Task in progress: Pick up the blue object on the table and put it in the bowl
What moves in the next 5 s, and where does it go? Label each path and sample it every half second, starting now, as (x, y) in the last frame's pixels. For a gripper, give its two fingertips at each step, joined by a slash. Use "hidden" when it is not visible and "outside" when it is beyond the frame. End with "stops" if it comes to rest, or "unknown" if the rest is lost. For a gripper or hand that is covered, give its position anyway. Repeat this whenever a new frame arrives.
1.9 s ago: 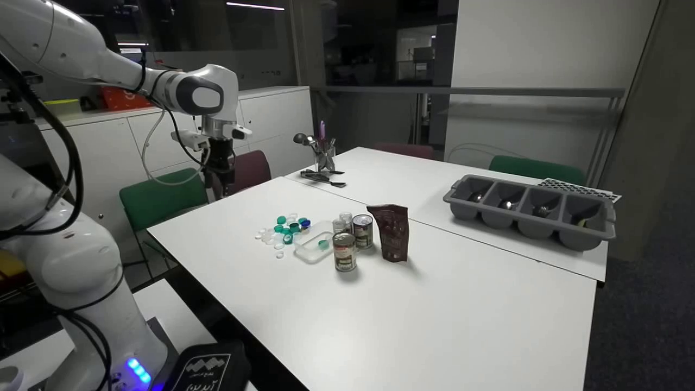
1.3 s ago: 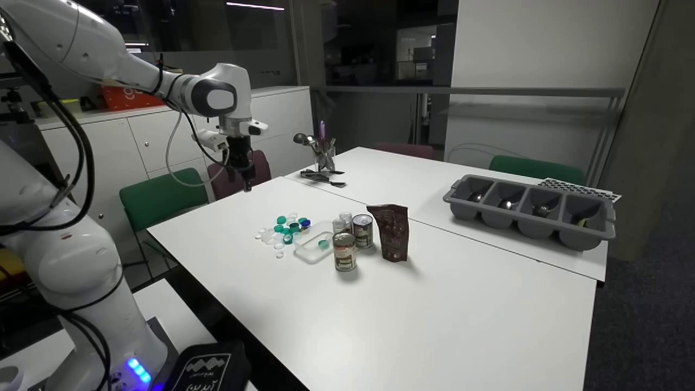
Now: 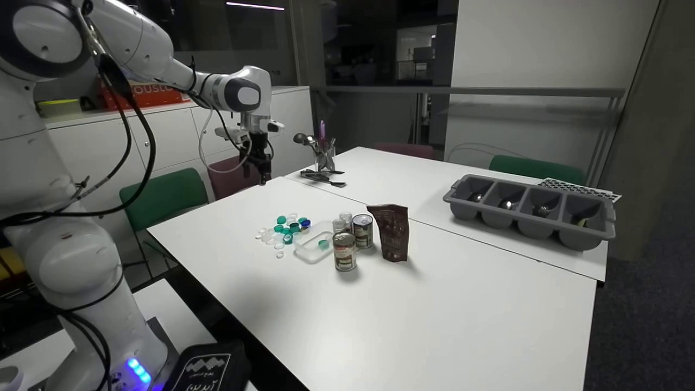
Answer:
gripper: (263, 186)/(249, 179) (282, 192)/(267, 186) (292, 196)/(278, 191) (300, 205)/(286, 200) (300, 206)/(287, 201) (302, 212)/(288, 207) (311, 224)/(297, 219) (314, 221)/(300, 217) (317, 222)/(302, 217) (317, 223)/(303, 219) (316, 226)/(306, 223)

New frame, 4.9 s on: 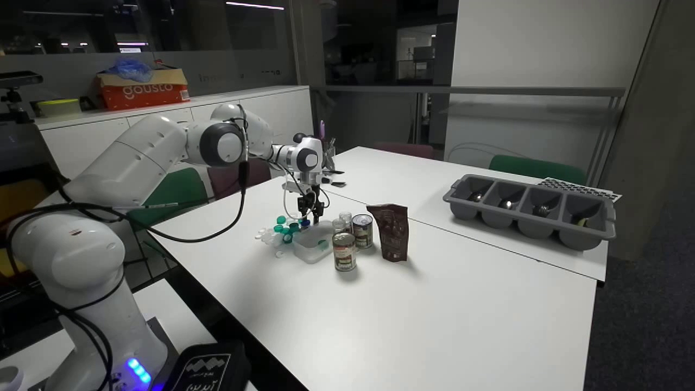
blue bottle cap: (305, 223) (305, 223) (306, 223) (307, 223) (307, 223) (305, 216) (300, 219) (295, 223) (287, 226) (273, 216) (275, 207)
gripper: (316, 226)/(305, 222) (316, 226)/(306, 223) (315, 226)/(307, 224) (312, 226)/(310, 225) (311, 225)/(311, 225) (308, 220)/(308, 219) (303, 215)/(303, 215) (298, 225)/(297, 225) (290, 229)/(290, 229) (276, 219)/(276, 218) (274, 205)/(274, 205)

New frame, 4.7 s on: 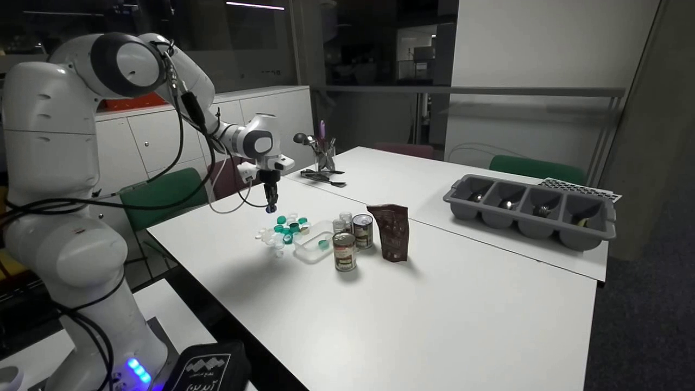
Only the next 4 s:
blue bottle cap: (270, 210) (278, 206) (285, 207) (291, 217) (298, 224) (304, 229) (310, 239) (311, 245) (311, 245)
gripper: (273, 212)/(273, 212) (277, 205)/(277, 204) (288, 210)/(288, 210) (293, 221)/(293, 221) (300, 227)/(300, 227) (306, 228)/(306, 228) (310, 232)/(311, 232) (311, 236)/(314, 228) (289, 229)/(293, 219)

